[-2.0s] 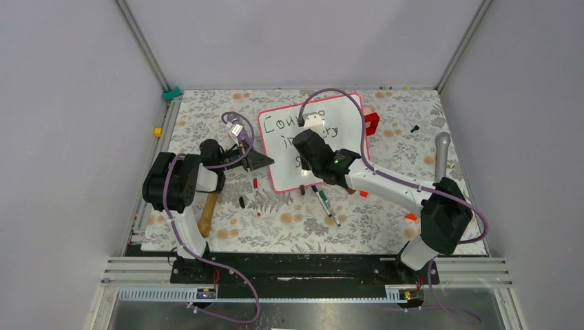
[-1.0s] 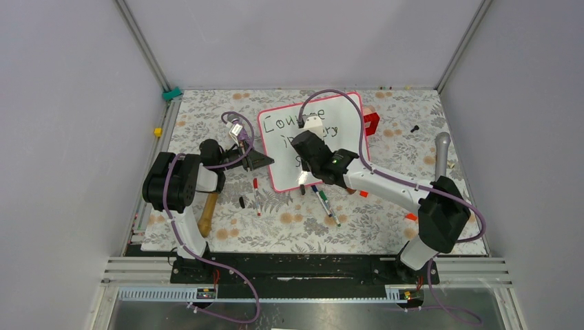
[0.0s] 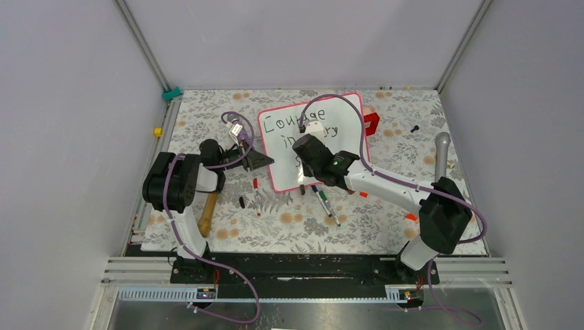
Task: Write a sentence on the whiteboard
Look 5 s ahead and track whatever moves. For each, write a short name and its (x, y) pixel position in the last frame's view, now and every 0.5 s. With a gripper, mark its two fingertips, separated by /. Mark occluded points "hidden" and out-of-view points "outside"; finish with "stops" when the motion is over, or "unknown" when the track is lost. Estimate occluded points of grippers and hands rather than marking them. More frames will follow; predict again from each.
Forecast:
robot's right gripper: (309, 164)/(311, 163) (313, 169)/(315, 168) (315, 166)/(317, 165) (318, 155)/(320, 155) (319, 158)/(322, 158) (323, 165)/(325, 165) (320, 163)/(322, 162) (320, 163)/(322, 162) (323, 162)/(326, 162) stops

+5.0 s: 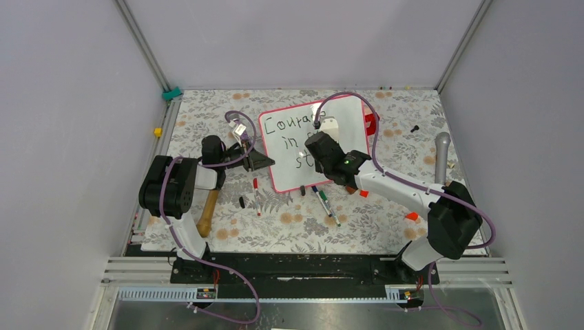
robot's right gripper: (323, 159)/(325, 158) (320, 160)/(323, 159) (319, 162)/(322, 162) (323, 166)/(325, 165) (326, 165)/(329, 164) (331, 159)/(334, 159) (331, 159)/(333, 158) (330, 157)/(333, 156) (330, 158)/(332, 158) (332, 163)/(334, 163) (332, 167)/(334, 167)

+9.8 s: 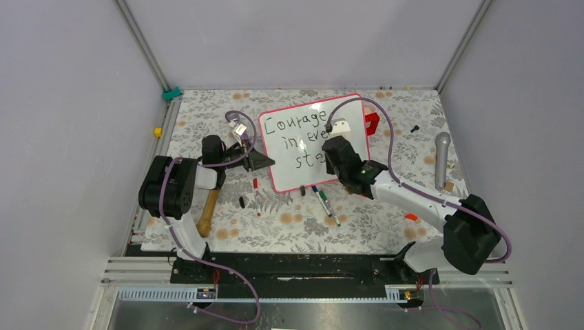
robot's left gripper: (274, 161)/(275, 161) (274, 161)/(275, 161) (274, 161)/(275, 161) (274, 161)/(275, 161) (274, 161)/(275, 161) (274, 161)/(275, 161) (270, 162)/(273, 163) (260, 160)/(262, 161) (228, 153)/(246, 152) (205, 161)/(222, 147) (227, 191)/(242, 182)
robot's right gripper: (331, 158)/(333, 157) (330, 156)/(333, 155) (334, 153)/(336, 153) (337, 155)/(339, 155) (336, 159)/(338, 159) (334, 160)/(337, 159) (346, 158)/(348, 158) (353, 158)/(356, 157) (355, 162)/(358, 162) (356, 161)/(359, 161) (356, 169)/(358, 168)

